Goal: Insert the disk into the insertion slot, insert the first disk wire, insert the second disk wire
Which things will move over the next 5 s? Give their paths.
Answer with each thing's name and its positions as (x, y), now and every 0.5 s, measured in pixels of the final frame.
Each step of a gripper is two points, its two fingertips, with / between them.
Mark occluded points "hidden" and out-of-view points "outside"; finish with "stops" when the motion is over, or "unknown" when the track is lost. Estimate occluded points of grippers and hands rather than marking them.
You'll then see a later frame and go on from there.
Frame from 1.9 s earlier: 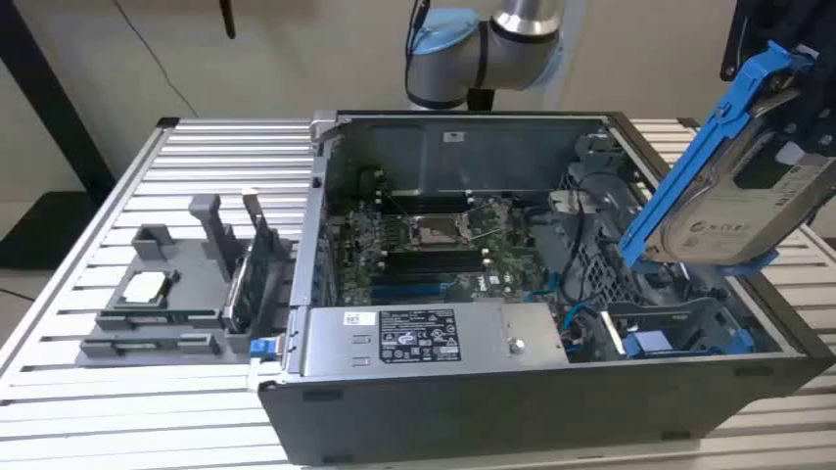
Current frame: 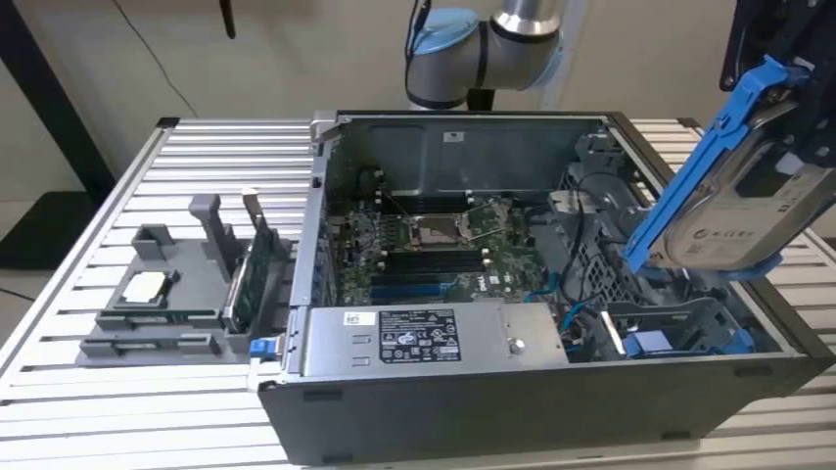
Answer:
hard disk in blue caddy: (767, 180) (768, 187) (768, 195) (768, 195) (766, 198) (762, 204) (755, 213) (748, 221) (743, 228) stops
gripper: (729, 170)/(751, 191) (733, 176)/(756, 197) (732, 182)/(754, 204) (732, 182)/(754, 204) (730, 185)/(752, 207) (724, 192)/(746, 214) (719, 201)/(740, 222) (714, 208)/(734, 230) (709, 215)/(728, 237) stops

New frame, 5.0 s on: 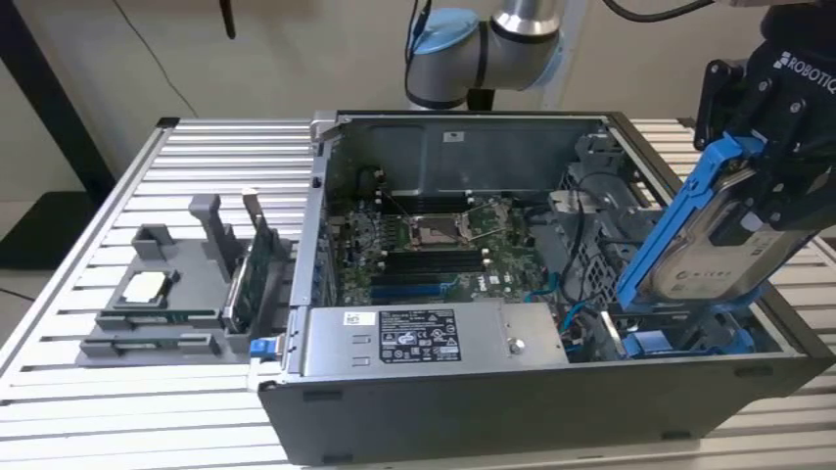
hard disk in blue caddy: (739, 232) (737, 234) (734, 235) (731, 237) (728, 239) (726, 243) (724, 248) (722, 253) (720, 255) (718, 258) (715, 262)
gripper: (706, 218)/(725, 240) (704, 219)/(723, 241) (700, 219)/(718, 241) (696, 221)/(714, 242) (698, 225)/(715, 246) (701, 230)/(718, 251) (699, 235)/(716, 256) (696, 240)/(713, 261) (693, 242)/(710, 264) stops

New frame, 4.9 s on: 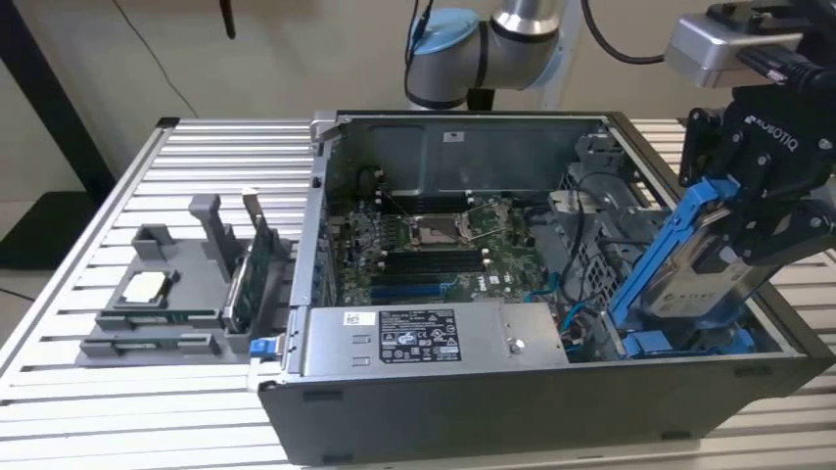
hard disk in blue caddy: (716, 261) (713, 266) (709, 271) (706, 276) (705, 277) (699, 284) (681, 303) (672, 315) (664, 324) (657, 334) (649, 343)
gripper: (690, 247)/(707, 269) (687, 252)/(703, 274) (682, 259)/(698, 281) (679, 264)/(694, 286) (679, 265)/(694, 286) (678, 265)/(694, 286) (678, 264)/(694, 287) (677, 260)/(697, 289) (679, 257)/(700, 286) (680, 254)/(702, 282) (677, 251)/(698, 279)

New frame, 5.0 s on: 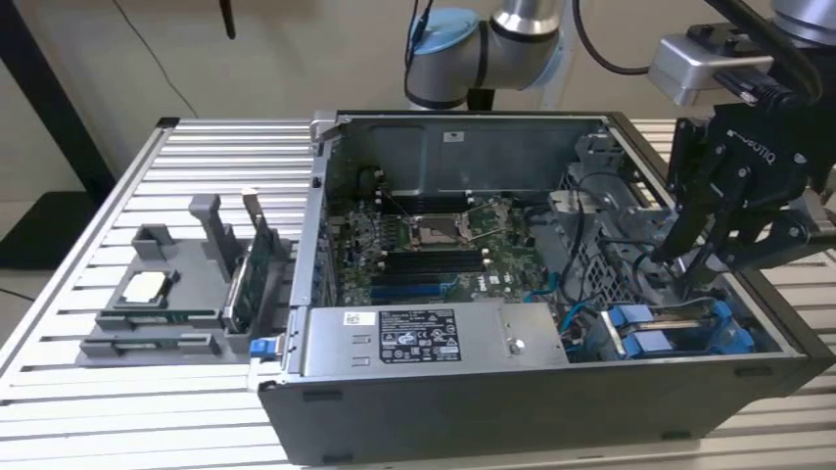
gripper: (677, 251)/(698, 279) (669, 243)/(689, 270) (665, 238)/(684, 264) (662, 237)/(681, 263) (665, 238)/(684, 264) (664, 240)/(683, 266) (664, 241)/(682, 265) (664, 242)/(677, 261) stops

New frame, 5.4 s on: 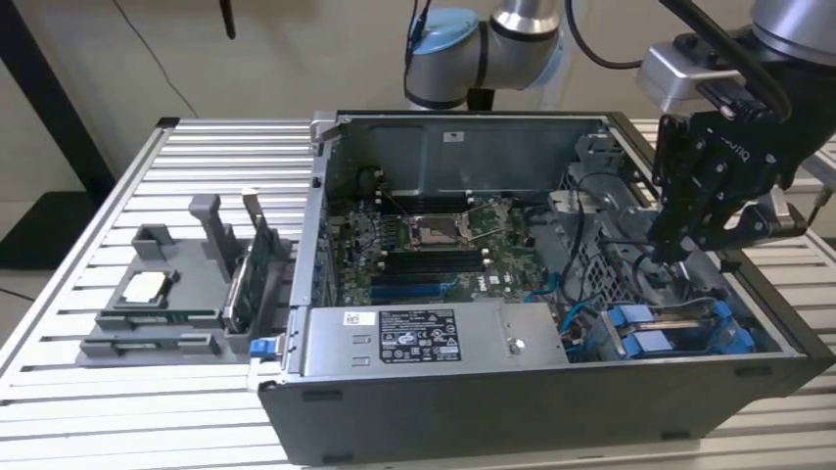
gripper: (660, 239)/(673, 258) (659, 238)/(670, 254) (660, 241)/(668, 251) (661, 241)/(667, 251) (661, 242)/(667, 250) (662, 243)/(667, 251) (666, 246)/(672, 254) (671, 251)/(676, 259) (672, 255)/(678, 263) (675, 261)/(680, 269) (676, 266)/(682, 275)

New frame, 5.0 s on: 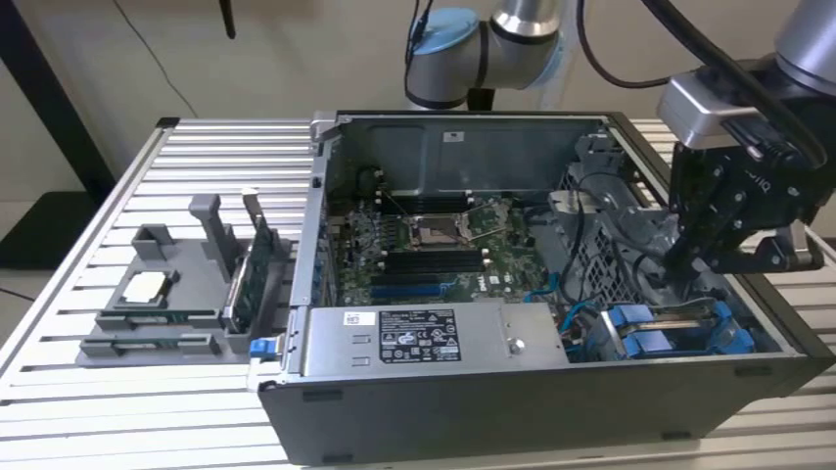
gripper: (676, 266)/(682, 275) (677, 271)/(683, 280) (677, 276)/(683, 285) (678, 281)/(684, 290) (680, 285)/(686, 294) (686, 286)/(692, 295) (693, 286)/(699, 295) stops

